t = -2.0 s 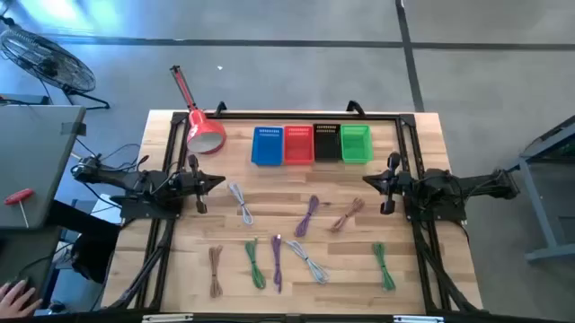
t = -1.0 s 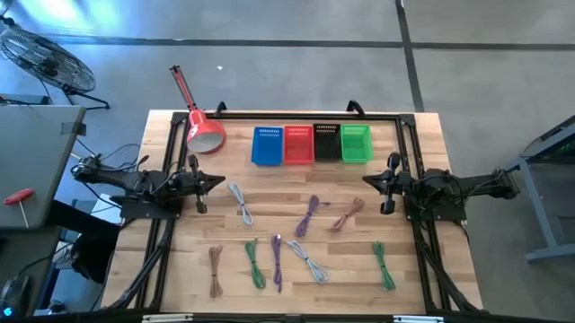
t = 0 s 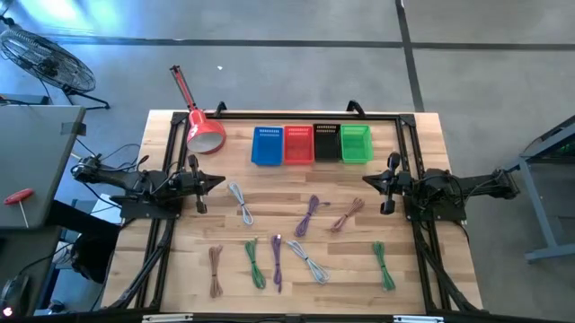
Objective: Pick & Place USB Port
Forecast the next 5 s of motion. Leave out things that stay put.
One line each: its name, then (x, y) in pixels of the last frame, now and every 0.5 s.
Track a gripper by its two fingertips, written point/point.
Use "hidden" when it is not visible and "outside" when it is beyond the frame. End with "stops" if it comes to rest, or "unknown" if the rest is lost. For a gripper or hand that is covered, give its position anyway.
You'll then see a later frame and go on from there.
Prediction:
pinkish-brown bundled USB cable: (348, 214) (348, 214) (348, 214) (348, 214) (348, 214) (348, 214) hidden hidden hidden hidden (297, 146)
robot's right gripper: (363, 178)/(363, 178) (363, 178)/(363, 178) (367, 172)/(367, 171) (359, 169)/(362, 157) (346, 194)/(344, 182) (352, 206)/(349, 196) (355, 217)/(350, 208) (353, 221)/(349, 212) (350, 218)/(350, 217) (333, 201)/(333, 200) (291, 134)/(292, 134)

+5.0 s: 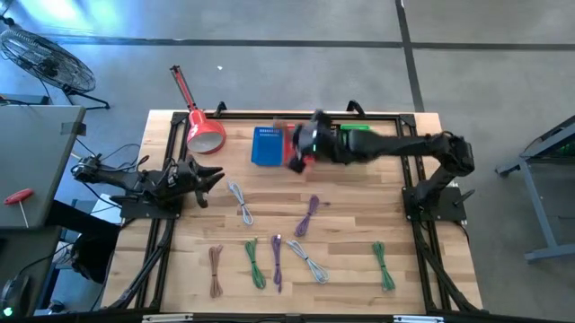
robot's right gripper: (291, 134)/(292, 134) (289, 128)/(289, 128) (295, 137)/(295, 136) (297, 138)/(298, 138) (294, 143)/(298, 140) (290, 141)/(294, 135) (338, 186)/(343, 178) (368, 233)/(375, 227) (371, 251)/(378, 245) (378, 254)/(385, 249) (378, 261)/(385, 257)

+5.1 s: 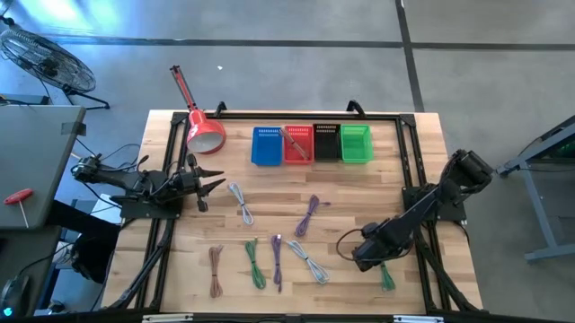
green bundled USB cable: (384, 266) (385, 266) (363, 209) (355, 148) (356, 129) (354, 135) (353, 141) stops
robot's right gripper: (378, 261)/(385, 258) (381, 253)/(382, 252) (349, 205)/(350, 204) (354, 127)/(354, 127) (353, 120)/(353, 120) (351, 127)/(352, 127) (351, 140)/(352, 140) (348, 141)/(355, 136) (330, 149)/(334, 143) (302, 191)/(302, 181) (308, 212)/(304, 203)

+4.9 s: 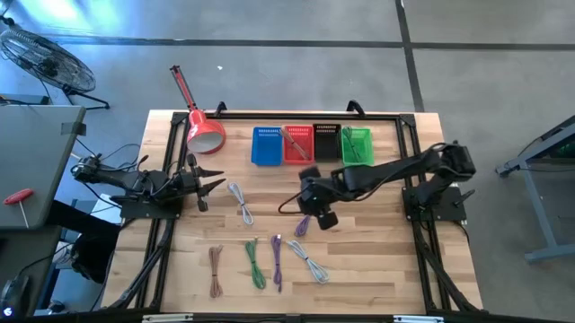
purple bundled USB cable: (308, 215) (308, 215) (308, 215) (307, 213) (303, 187) (297, 145) (308, 115) (319, 134) (323, 142) stops
robot's left gripper: (224, 174)/(225, 180) (224, 174)/(225, 180) (224, 174)/(225, 180) (224, 174)/(225, 180) (224, 175)/(225, 181) (225, 180)/(226, 186) (226, 184)/(226, 190) (226, 188)/(226, 194) (226, 189)/(226, 195) (226, 189)/(226, 195) (226, 196)/(225, 202)
robot's right gripper: (306, 209)/(303, 200) (312, 216)/(307, 210) (313, 216)/(308, 211) (312, 214)/(309, 211) (307, 191)/(307, 191) (295, 157)/(295, 156) (308, 112)/(309, 112) (322, 136)/(322, 136) (325, 142)/(326, 142) (324, 143)/(326, 143) (311, 139)/(316, 135)

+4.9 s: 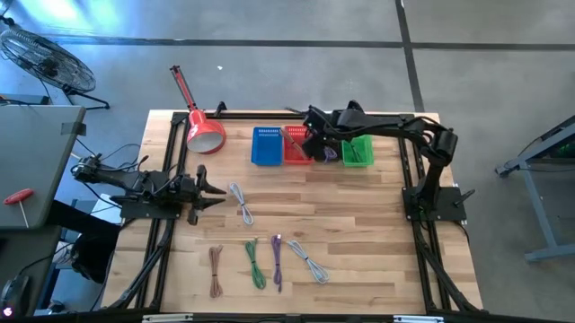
light blue bundled USB cable: (241, 204) (241, 204) (241, 204) (241, 204) (241, 204) (241, 204) (241, 204) (242, 204) hidden (269, 144) (269, 128)
robot's left gripper: (226, 194)/(225, 200) (227, 198)/(225, 204) (230, 199)/(229, 206) (243, 195)/(240, 206) (236, 191)/(230, 201) (243, 192)/(236, 201) (248, 199)/(241, 208) (242, 203)/(242, 203) (254, 183)/(254, 183) (272, 130)/(272, 130) (265, 121)/(265, 121)
robot's right gripper: (318, 142)/(323, 139) (299, 167)/(301, 161) (316, 204)/(317, 195) (327, 211)/(327, 203) (324, 216)/(324, 208) (322, 218)/(322, 210) (322, 218)/(322, 210) (322, 219)/(322, 211) (322, 217)/(322, 209) (321, 210)/(321, 202) (320, 207)/(321, 199)

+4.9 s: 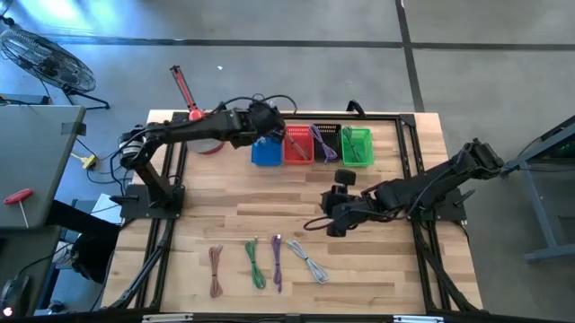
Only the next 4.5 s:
light blue bundled USB cable: (269, 126) (270, 135) (270, 138) stops
robot's left gripper: (263, 119)/(263, 119) (265, 130)/(265, 130) (266, 133)/(266, 133) (266, 137)/(268, 138) (265, 136)/(271, 138) (269, 143)/(273, 150) (236, 197)/(241, 204) (214, 234)/(222, 238) (212, 260)/(221, 261) (209, 272)/(218, 272)
robot's right gripper: (320, 204)/(321, 196) (325, 219)/(325, 210) (330, 222)/(329, 214) (329, 223)/(328, 214) (328, 223)/(328, 214) (332, 220)/(332, 212) (330, 217)/(330, 209) (328, 220)/(328, 212) (330, 226)/(328, 218) (333, 235)/(331, 227)

